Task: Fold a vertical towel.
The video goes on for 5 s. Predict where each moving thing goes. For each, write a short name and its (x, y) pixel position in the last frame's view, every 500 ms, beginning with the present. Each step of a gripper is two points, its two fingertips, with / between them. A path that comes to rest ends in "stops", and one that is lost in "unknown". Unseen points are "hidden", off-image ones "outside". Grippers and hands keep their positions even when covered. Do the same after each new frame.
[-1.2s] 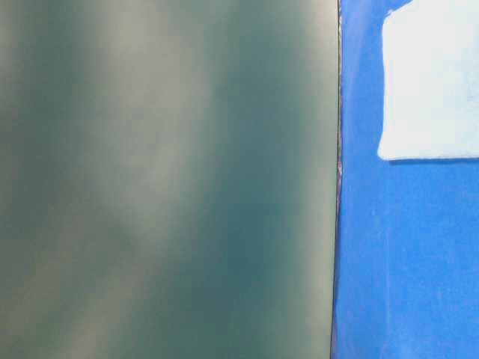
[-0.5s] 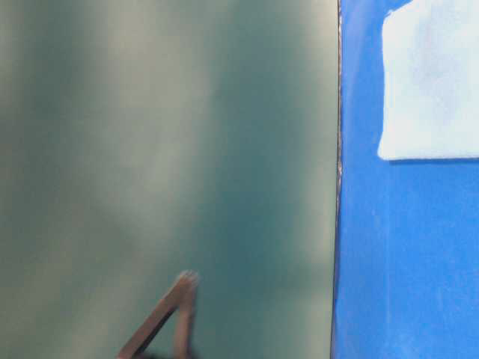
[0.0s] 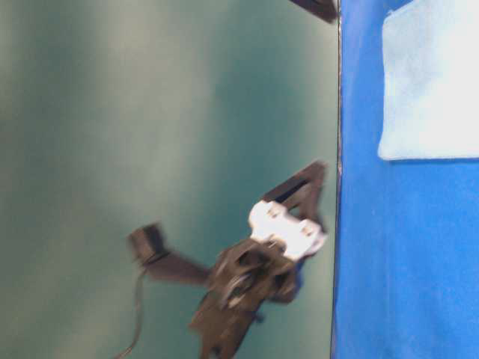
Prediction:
light blue towel: (433, 81) (433, 81) (430, 81) (425, 82) (405, 87) (391, 90) (409, 84) (446, 84) (448, 84) (446, 86) (448, 89)
left gripper: (319, 162)/(325, 164) (392, 130)/(398, 133) (386, 134)/(392, 136) (379, 142)/(385, 144) (336, 146)/(342, 148) (307, 147)/(314, 149) (352, 134)/(363, 139) (453, 131)/(465, 137) (470, 123)/(478, 126) (477, 146)/(478, 162) (373, 169)/(406, 191)
right gripper: (331, 21)/(335, 17) (394, 38)/(397, 33) (388, 38)/(391, 35) (370, 51)/(374, 48) (329, 50)/(334, 47) (303, 41)/(308, 37) (329, 2)/(334, 1) outside outside outside outside

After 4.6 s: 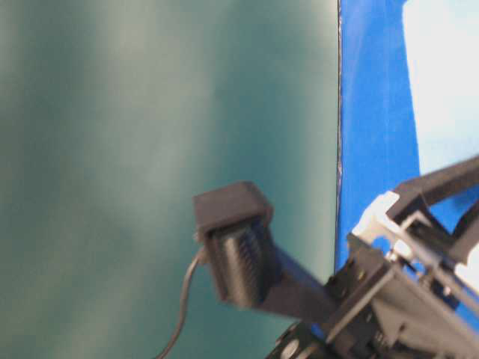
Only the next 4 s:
left gripper: (478, 151)/(478, 171) (349, 174)/(389, 195) outside outside outside outside outside outside outside

